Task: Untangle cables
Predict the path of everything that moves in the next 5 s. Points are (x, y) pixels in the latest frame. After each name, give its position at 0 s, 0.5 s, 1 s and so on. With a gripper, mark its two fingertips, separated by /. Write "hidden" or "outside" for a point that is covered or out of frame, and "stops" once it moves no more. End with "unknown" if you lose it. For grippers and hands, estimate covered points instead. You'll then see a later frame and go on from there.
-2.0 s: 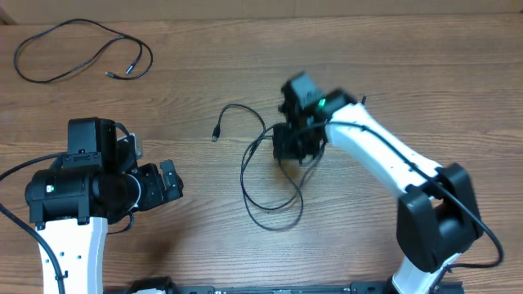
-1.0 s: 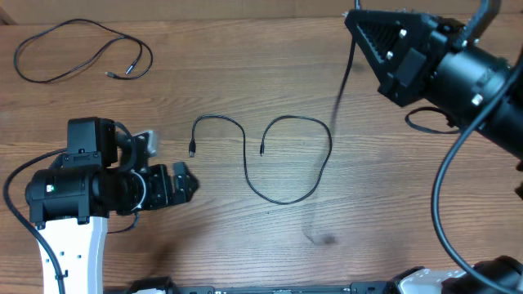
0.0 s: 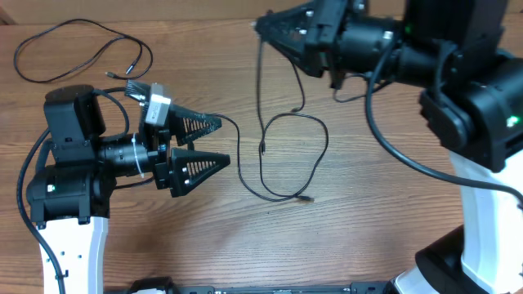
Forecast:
black USB cable with silver plugs: (274, 118) (234, 122) (241, 106) (243, 102) (249, 106) (247, 98) (247, 100) (241, 104) (236, 109) (237, 116) (239, 123)
robot's left gripper: (222, 124)/(229, 157) (249, 121)/(261, 156) (248, 124)/(259, 149) (246, 124)/(256, 143) (249, 130)/(254, 139) (248, 128)/(254, 140) (223, 108)/(234, 120) (224, 108)/(239, 130) (234, 118)/(240, 130) (237, 127)/(238, 127) (236, 126)/(236, 126)
robot's right gripper: (253, 29)/(253, 29) (223, 30)/(223, 30) (235, 15)/(235, 16) (243, 6)/(243, 6) outside outside/(247, 0) (251, 7)/(251, 7) (245, 10)/(245, 10) (228, 20)/(228, 20) (228, 20)/(228, 20) (256, 23)/(256, 23)

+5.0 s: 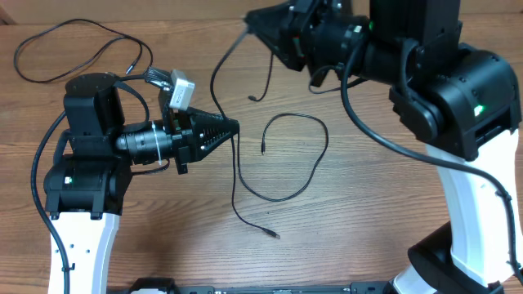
black USB cable with silver plugs: (239, 123) (222, 139) (199, 92) (192, 81) (123, 112) (102, 123) (78, 122) (77, 135) (75, 135) stops
robot's left gripper: (236, 126)/(236, 126) (207, 116)/(207, 116) (185, 67)/(185, 67) (168, 25)/(168, 25) (57, 54)/(57, 54) (22, 82)/(22, 82) outside outside/(13, 111) (31, 170)/(52, 145) (63, 174)/(87, 148) (104, 179)/(128, 151)
robot's right gripper: (256, 23)/(256, 23) (318, 32)/(356, 73) (350, 31)/(400, 63) stops

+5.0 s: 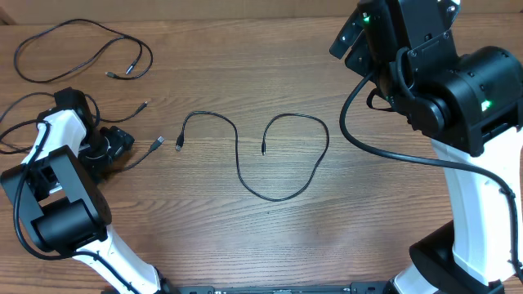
black USB cable with silver plugs: (72, 135) (72, 131) (72, 123) (72, 117) stops
robot's left gripper: (104, 179)/(128, 151) (118, 165)/(122, 161) (113, 140)/(113, 140) (94, 130)/(111, 106) (138, 127)/(156, 104) (198, 154)/(228, 138) (205, 158)/(245, 152) (221, 169)/(259, 161) (220, 177)/(248, 169) (221, 177)/(240, 172) (222, 179)/(223, 178)
robot's right gripper: (351, 31)/(402, 62) (351, 31)/(402, 62) (351, 31)/(402, 62) (351, 31)/(402, 62) (351, 31)/(402, 62) (351, 31)/(402, 62) (351, 31)/(402, 62) (351, 31)/(402, 62) (361, 28)/(412, 59) (407, 16)/(454, 54) (407, 16)/(454, 54)

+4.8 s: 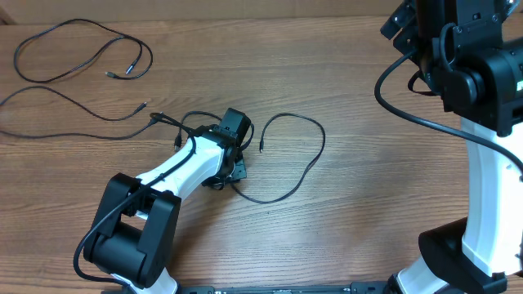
thin black USB cable: (257, 153) (255, 145) (241, 137) (180, 138) (125, 159) (103, 176) (106, 180) (106, 187) (106, 187) (106, 187) (104, 180)
robot's left gripper: (220, 178)/(228, 177) (227, 184)/(227, 184) (208, 115)/(208, 115) (146, 110)/(146, 110) outside outside (1, 194)/(1, 194) (6, 204)/(25, 178) (18, 212)/(35, 177) (23, 224)/(36, 193) (27, 202)/(27, 201)

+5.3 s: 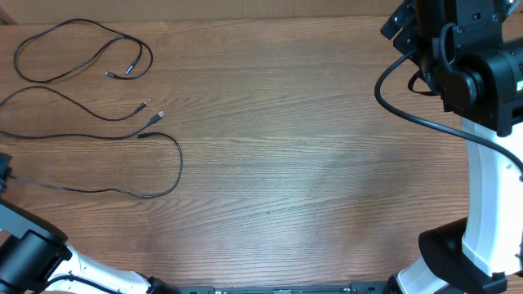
thin black USB cable: (101, 173) (101, 175) (101, 174) (101, 174) (101, 176) (100, 178) (105, 172) (104, 169) (88, 169) (80, 176) (84, 195)
robot's left gripper: (2, 171)/(2, 171) (24, 181)/(33, 159) (103, 155)/(112, 129) (101, 162)/(124, 129) (128, 206)/(142, 175) (133, 200)/(133, 200) (145, 176)/(145, 176) (154, 168)/(154, 167) (119, 164)/(118, 164) (102, 181)/(102, 181) (86, 214)/(87, 206)

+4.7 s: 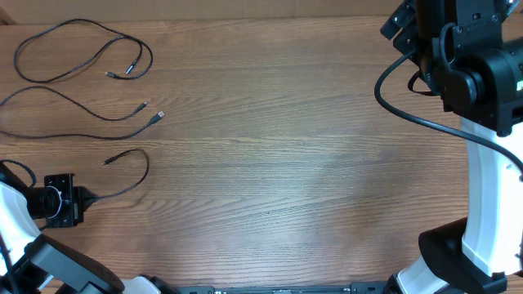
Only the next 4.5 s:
thin black USB cable: (78, 185) (88, 203) (88, 203) (88, 203) (88, 203) (87, 203) (77, 197) (64, 207) (73, 213) (87, 219)
robot's left gripper: (96, 198)/(96, 198) (88, 214)/(89, 204) (113, 196)/(127, 161) (130, 187)/(150, 157) (137, 179)/(147, 166) (139, 173)/(139, 173) (112, 162)/(112, 162) (66, 180)/(66, 180) (40, 192)/(39, 188) (46, 195)/(44, 179)

